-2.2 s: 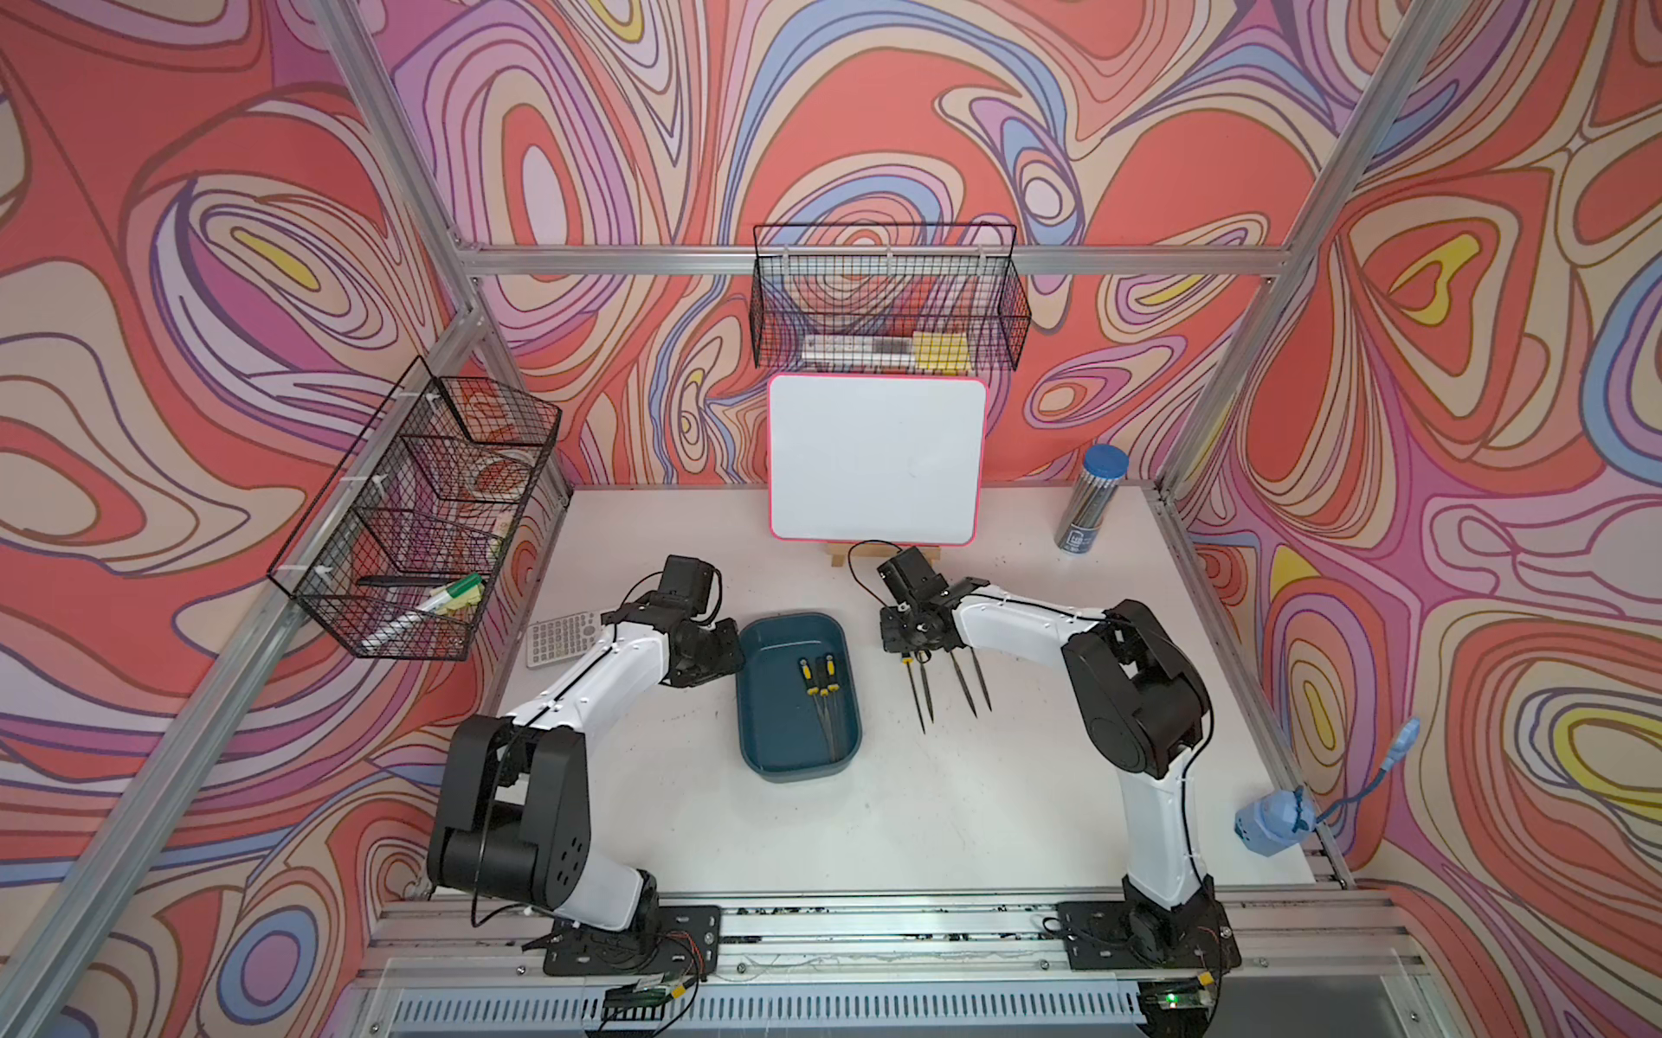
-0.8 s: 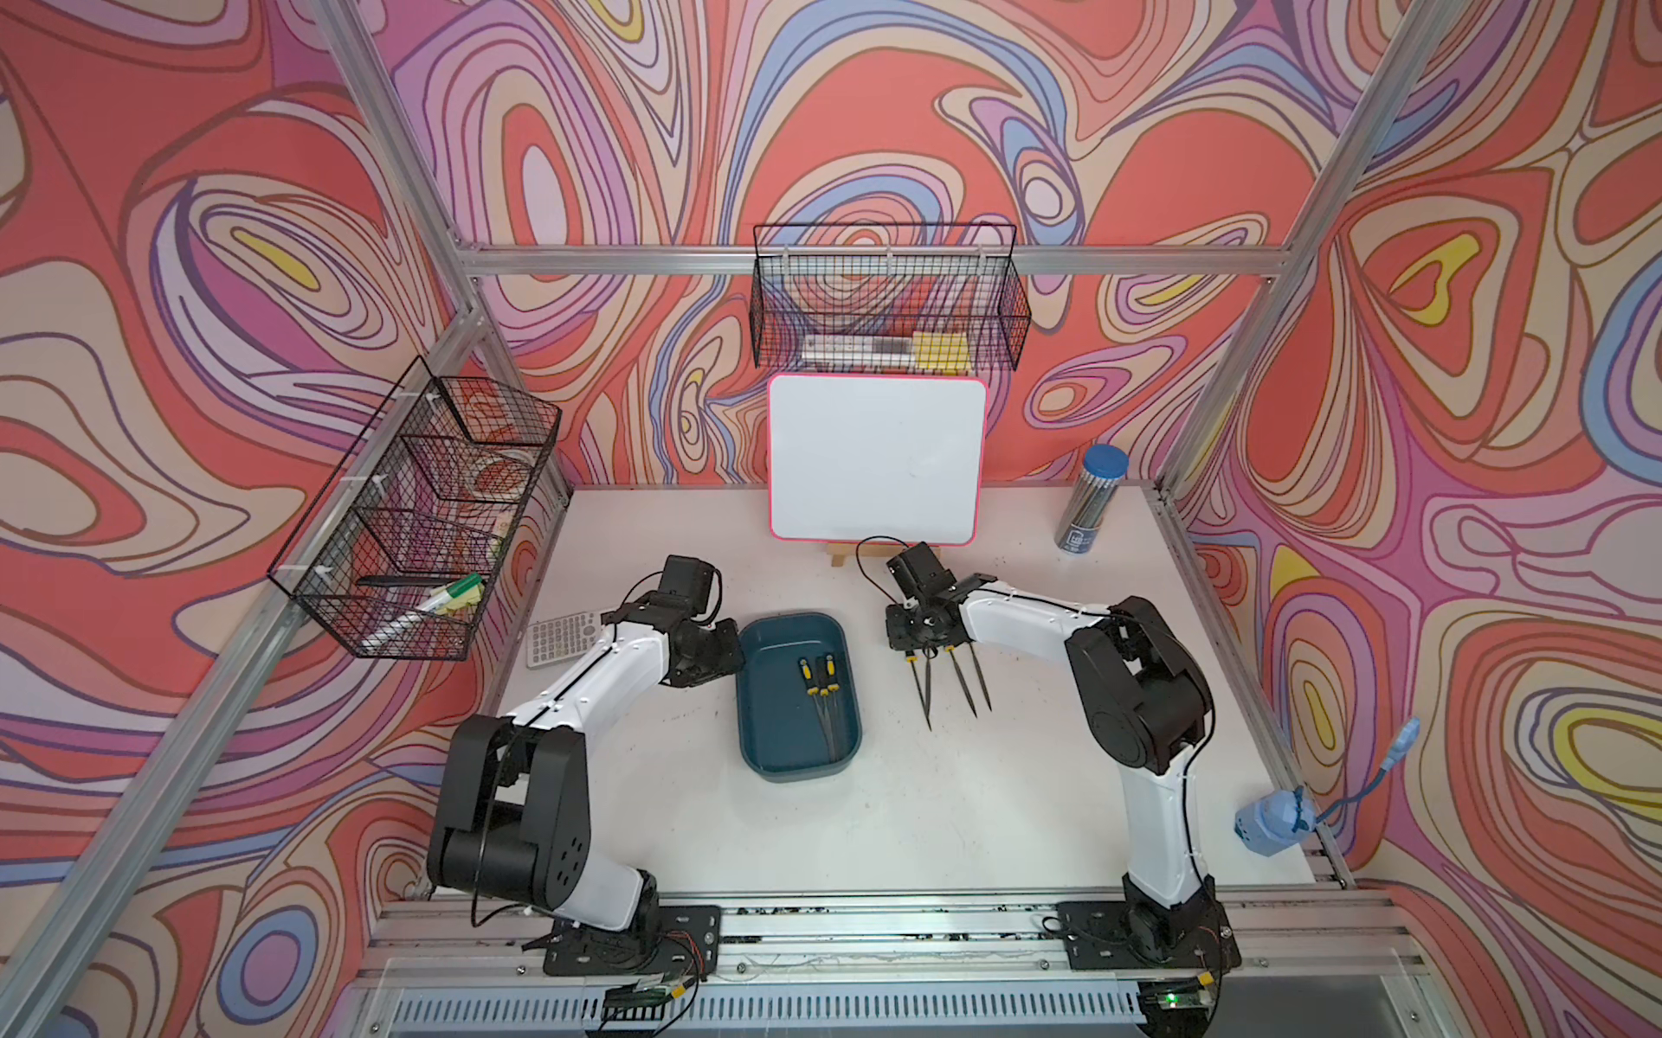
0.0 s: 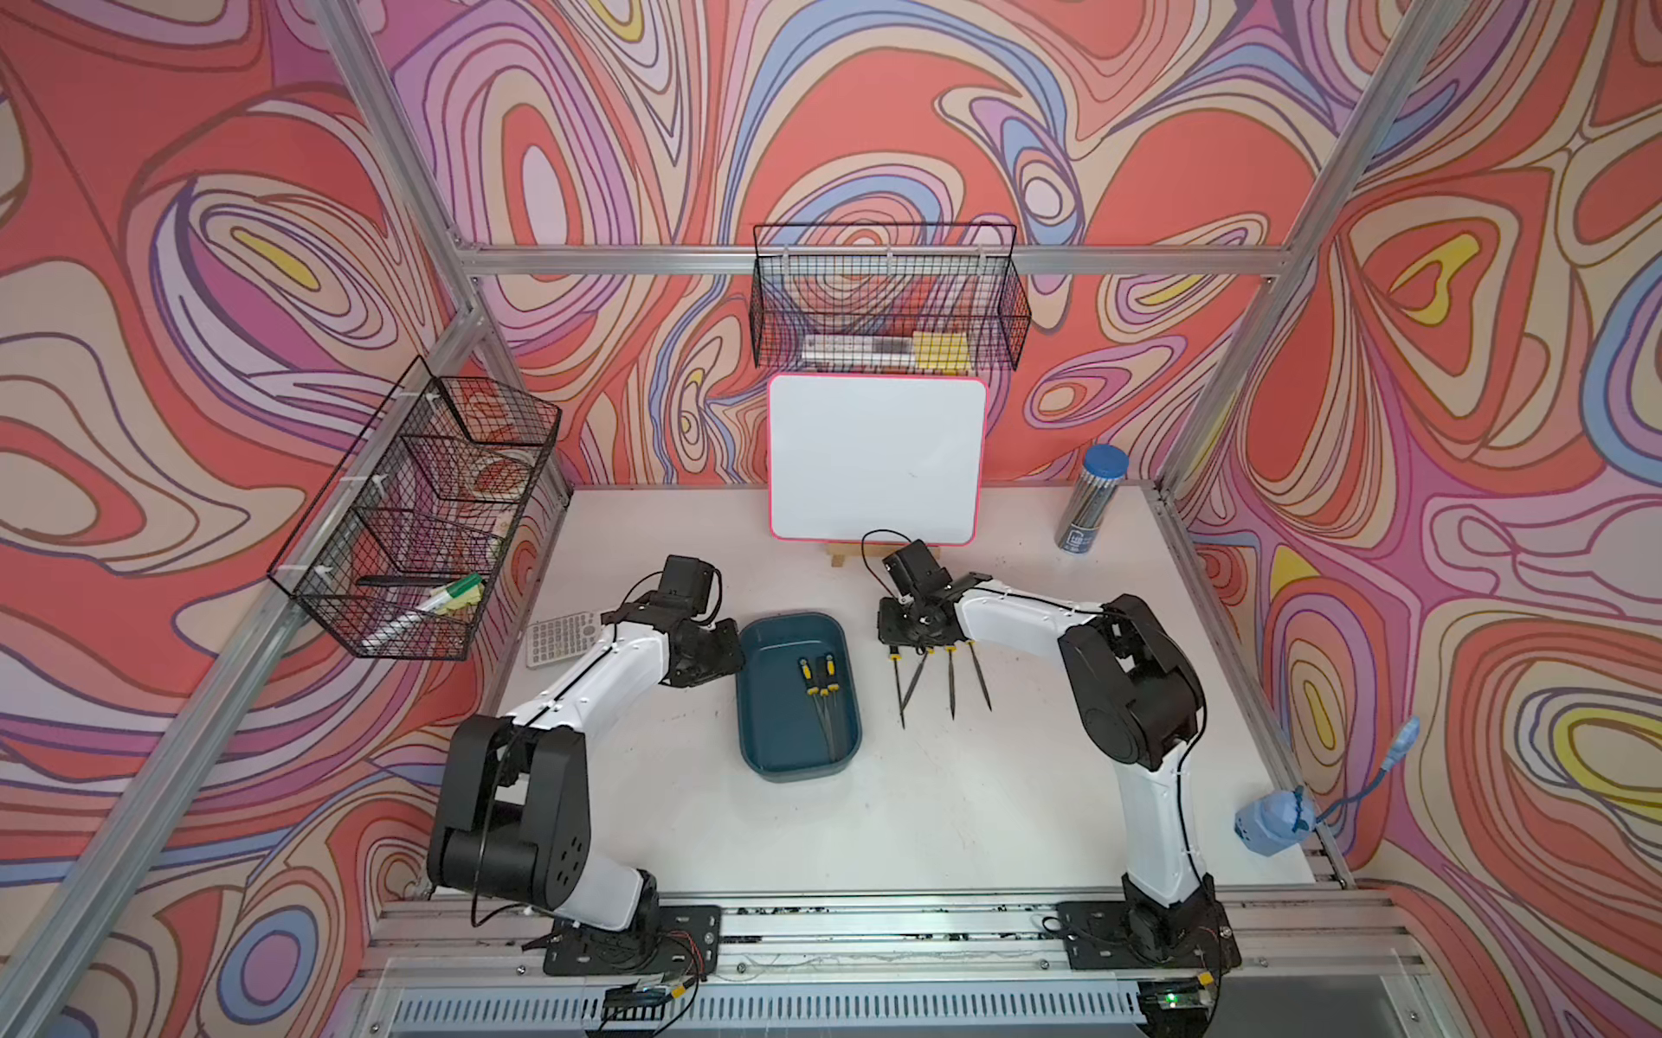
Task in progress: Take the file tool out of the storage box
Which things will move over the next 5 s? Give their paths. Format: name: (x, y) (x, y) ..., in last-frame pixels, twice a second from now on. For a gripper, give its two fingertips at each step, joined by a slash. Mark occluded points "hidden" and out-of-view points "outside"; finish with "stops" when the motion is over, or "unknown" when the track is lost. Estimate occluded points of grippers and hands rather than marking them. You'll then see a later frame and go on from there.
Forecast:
robot's right gripper: (888, 631)/(897, 632) (892, 627)/(922, 628) (909, 621)/(936, 621) (915, 626)/(939, 627) (906, 625)/(930, 626) (897, 621)/(922, 620) (897, 631)/(917, 629) (898, 644)/(911, 642) (887, 622)/(896, 622) (898, 628)/(907, 627) (881, 616)/(905, 614)

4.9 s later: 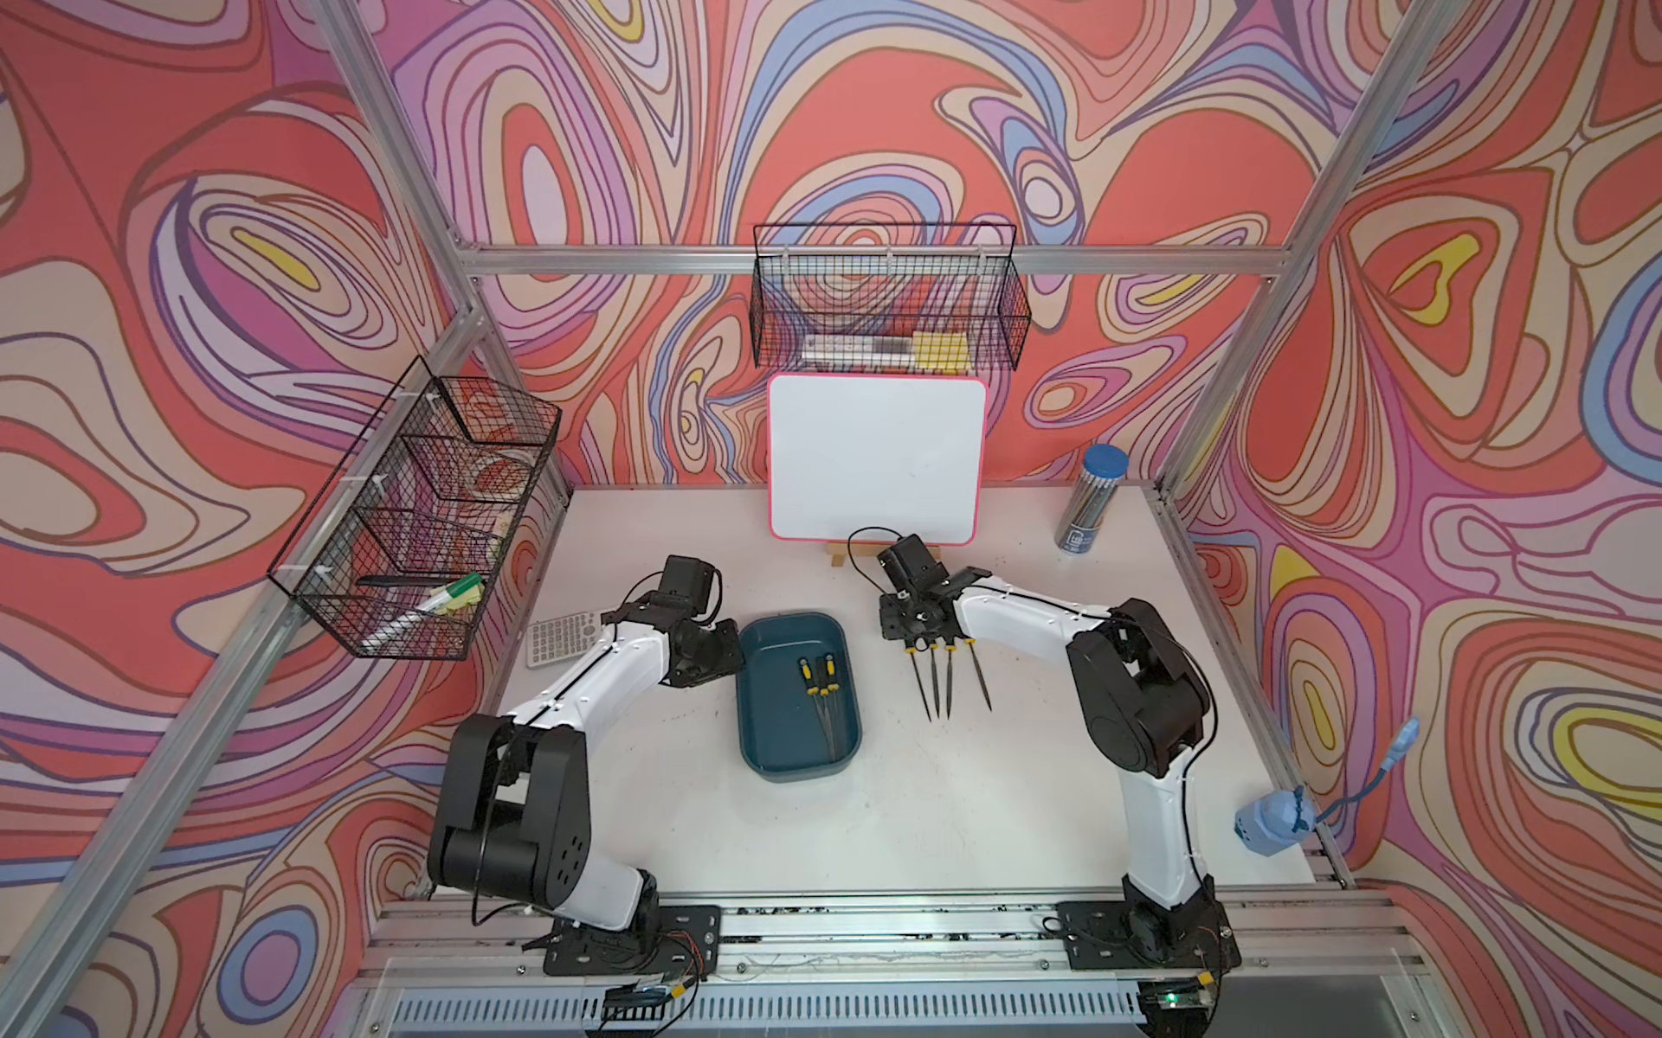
file with black-yellow handle: (818, 703) (818, 703) (821, 706) (821, 708) (818, 708) (811, 703) (861, 666) (978, 637) (997, 654) stops
robot's right gripper: (888, 621)/(912, 620) (788, 629)/(811, 622) (797, 661)/(819, 653) (795, 667)/(816, 659) (797, 670)/(811, 664) (791, 669)/(800, 666) (816, 575)/(824, 574) (965, 590)/(975, 590) (985, 609)/(994, 609) (982, 614)/(995, 613) (930, 581)/(954, 580)

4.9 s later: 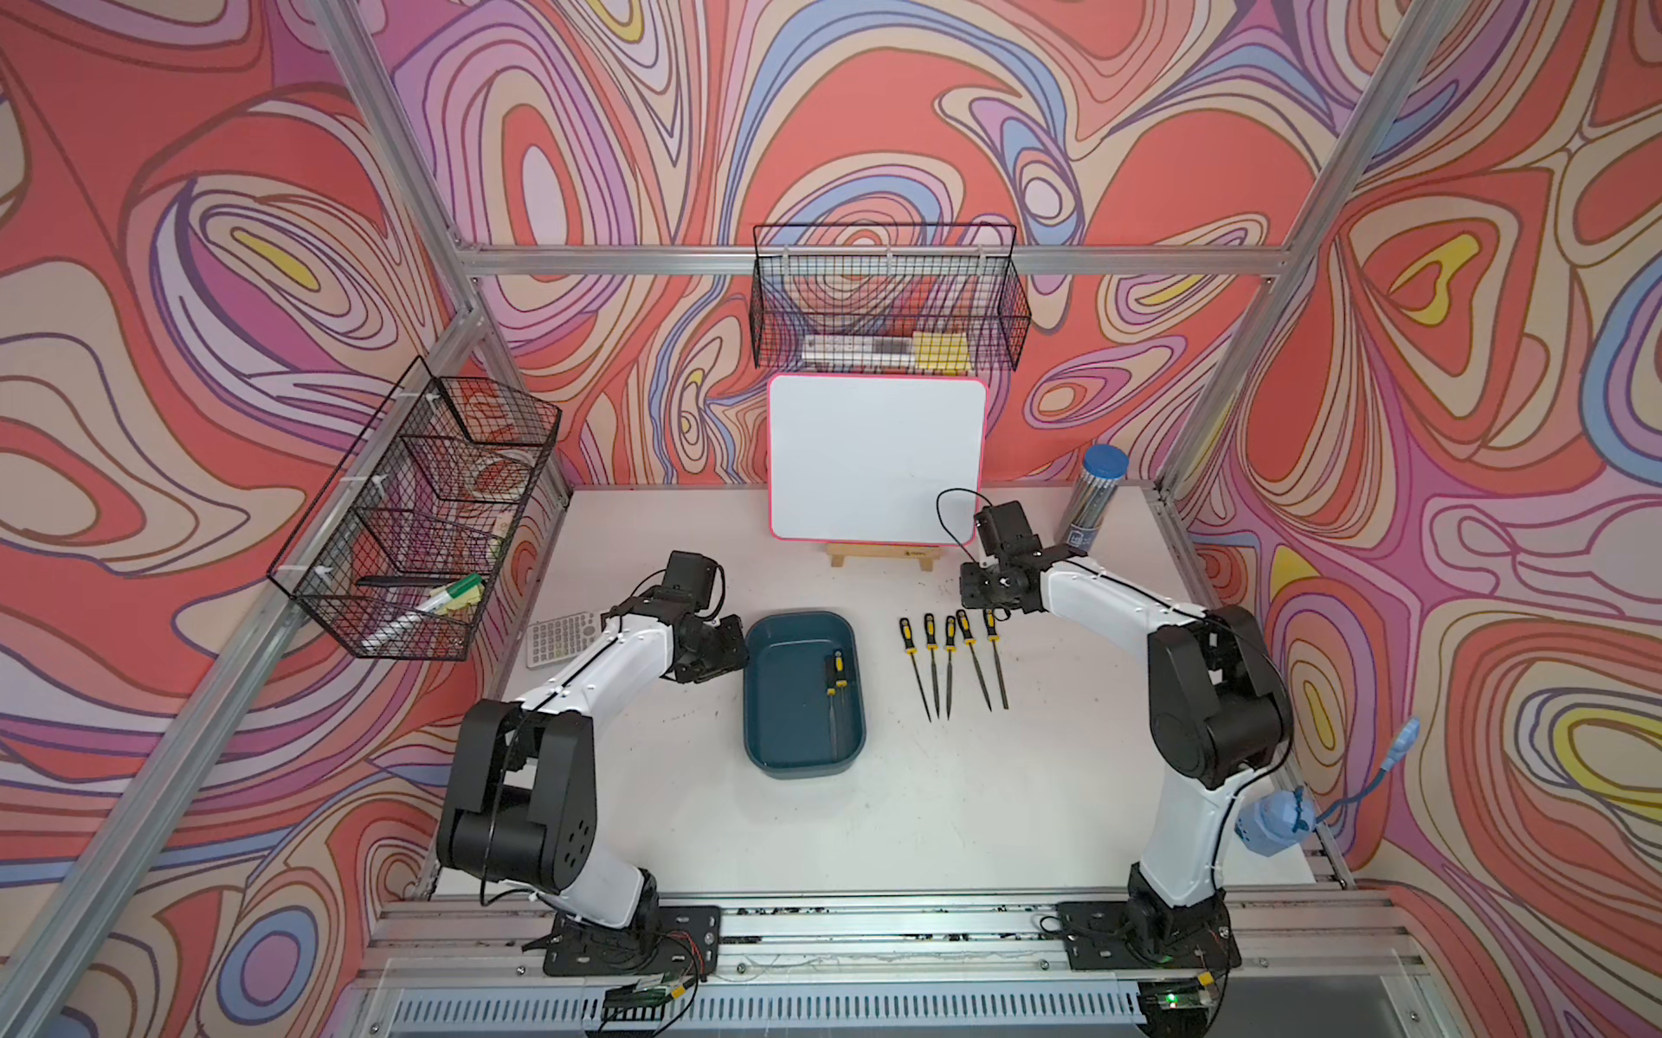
thin file with black-yellow handle: (834, 695) (834, 697) (835, 698) (836, 698) (832, 698) (826, 698) (835, 643) (948, 620) (1012, 635) (1020, 654) (1018, 651)
robot's right gripper: (964, 591)/(988, 591) (805, 622)/(829, 615) (810, 652)/(834, 644) (816, 675)/(842, 666) (814, 686)/(840, 678) (815, 678)/(825, 674) (808, 622)/(816, 621) (953, 577)/(962, 578) (1005, 607)/(1014, 607) (1012, 624)/(1022, 624) (999, 606)/(1024, 607)

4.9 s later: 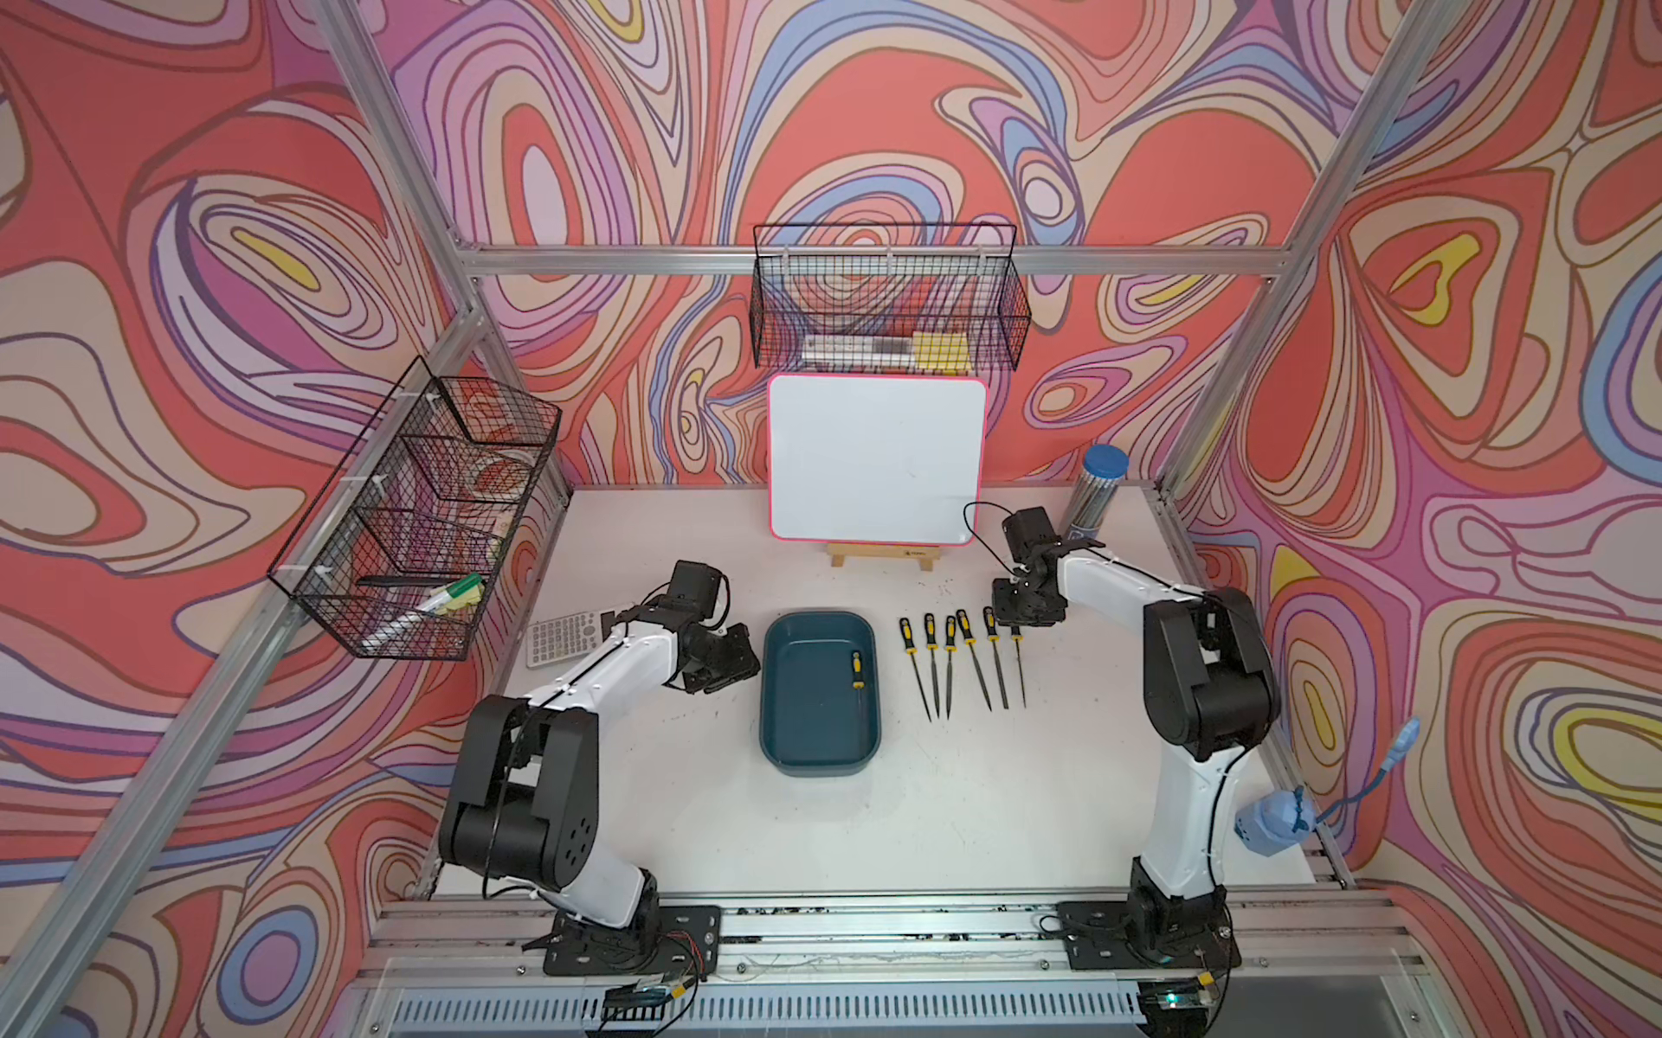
file with black-yellow handle: (857, 688) (862, 688) (862, 687) (864, 681) (851, 682) (814, 688) (804, 689) (805, 686) (807, 685) (815, 651) (843, 618)
robot's left gripper: (739, 675)/(759, 667) (753, 655)/(773, 648) (760, 666)/(775, 661) (769, 670)/(772, 669) (780, 671)/(783, 670) (760, 662)/(768, 660) (753, 662)/(763, 659) (730, 646)/(743, 641) stops
robot's right gripper: (1002, 616)/(1026, 617) (877, 607)/(903, 604) (873, 613)/(898, 610) (843, 621)/(868, 615) (822, 645)/(848, 637) (811, 659)/(838, 651) (782, 663)/(807, 656) (779, 672)/(802, 665) (792, 669)/(804, 665) (804, 652)/(810, 652) (861, 567)/(867, 567)

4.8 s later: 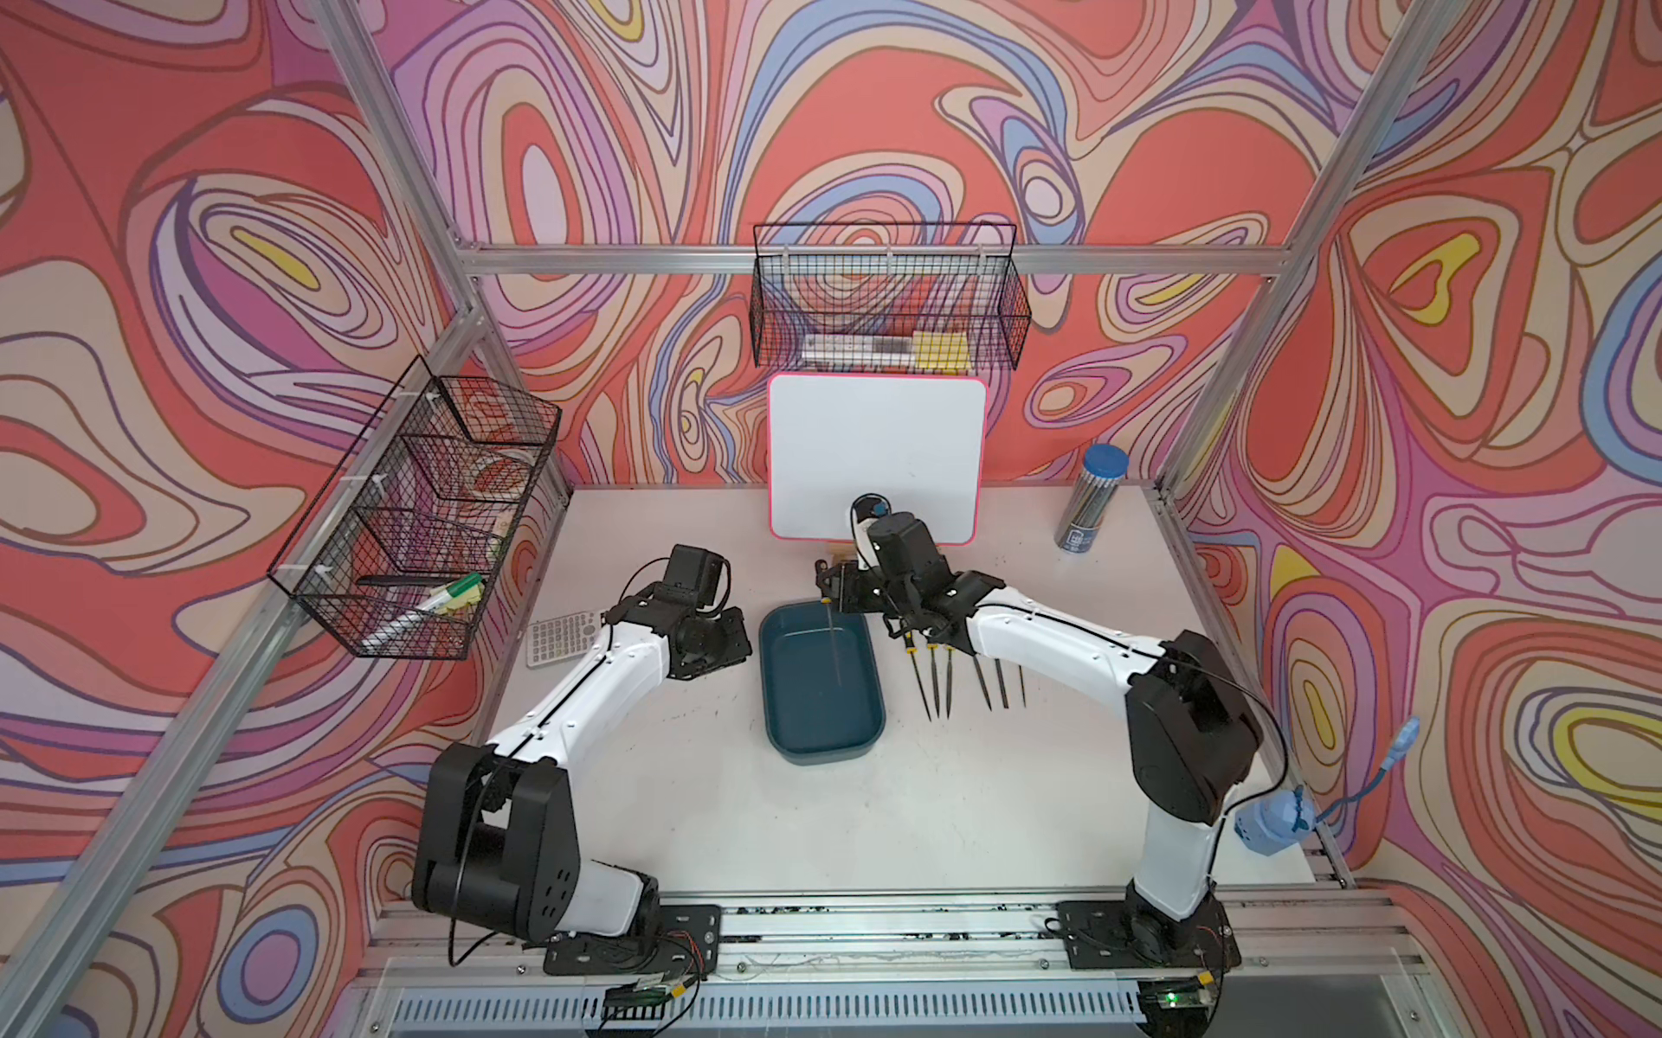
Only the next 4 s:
file with black-yellow handle: (828, 605) (866, 639) (897, 668) stops
robot's left gripper: (727, 653)/(742, 648) (730, 654)/(746, 649) (730, 654)/(746, 649) (730, 654)/(745, 649) (682, 648)/(718, 642) (629, 656)/(679, 650) (636, 632)/(688, 628) (639, 630)/(701, 629) (640, 629)/(702, 628)
robot's right gripper: (821, 581)/(828, 581) (884, 597)/(891, 597) (887, 632)/(894, 632) (882, 633)/(901, 633) (913, 558)/(974, 557) (1048, 566)/(1115, 578) (1051, 598)/(1116, 606) stops

